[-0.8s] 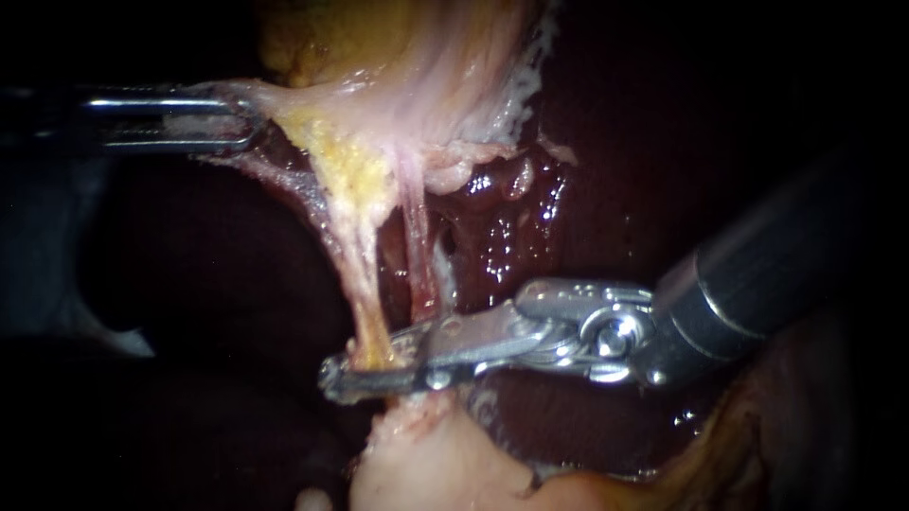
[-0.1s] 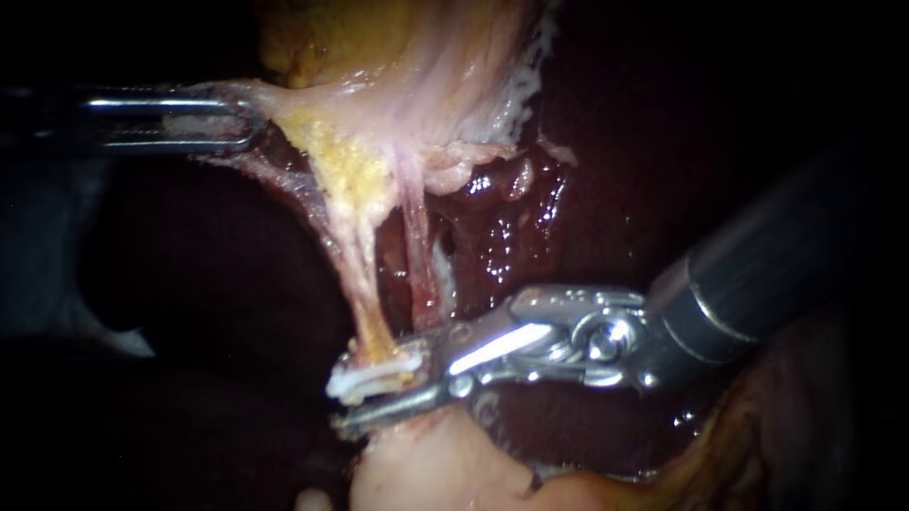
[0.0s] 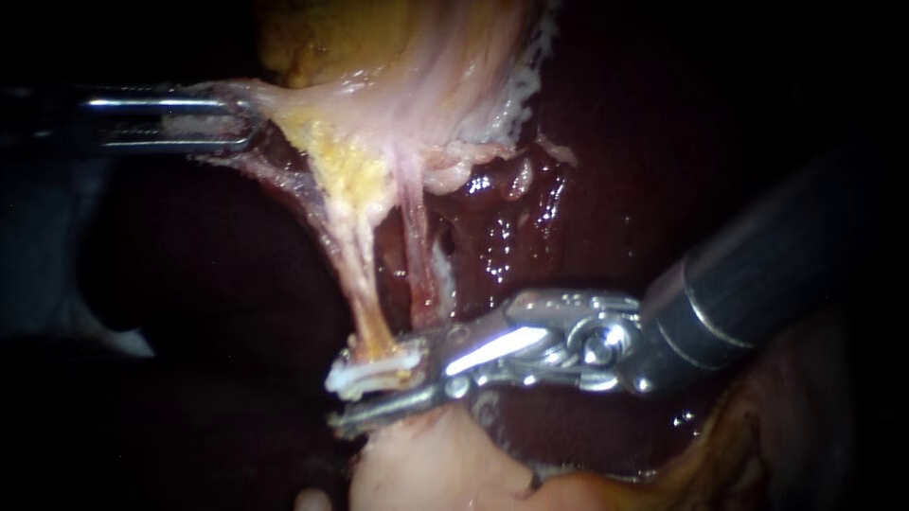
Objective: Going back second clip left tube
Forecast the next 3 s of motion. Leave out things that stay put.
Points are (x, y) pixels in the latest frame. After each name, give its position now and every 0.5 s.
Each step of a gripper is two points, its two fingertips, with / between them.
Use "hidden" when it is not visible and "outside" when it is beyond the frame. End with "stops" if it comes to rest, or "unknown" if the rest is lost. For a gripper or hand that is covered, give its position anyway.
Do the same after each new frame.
white surgical clip: (374, 373) (359, 352) (359, 354) (359, 355) (359, 356) (370, 355) (379, 353)
gallbladder with attached tubes: (393, 109) (392, 108) (392, 108) (392, 109) (392, 109) (406, 115) (418, 119)
left gripper: (266, 121)/(260, 138) (263, 121)/(257, 138) (263, 121)/(257, 138) (263, 121)/(257, 138) (266, 122)/(260, 139) (300, 135)/(294, 153) (328, 146)/(321, 165)
right gripper: (345, 355)/(332, 426) (378, 307)/(355, 386) (436, 285)/(422, 368) (494, 263)/(488, 351) (540, 246)/(540, 336) stops

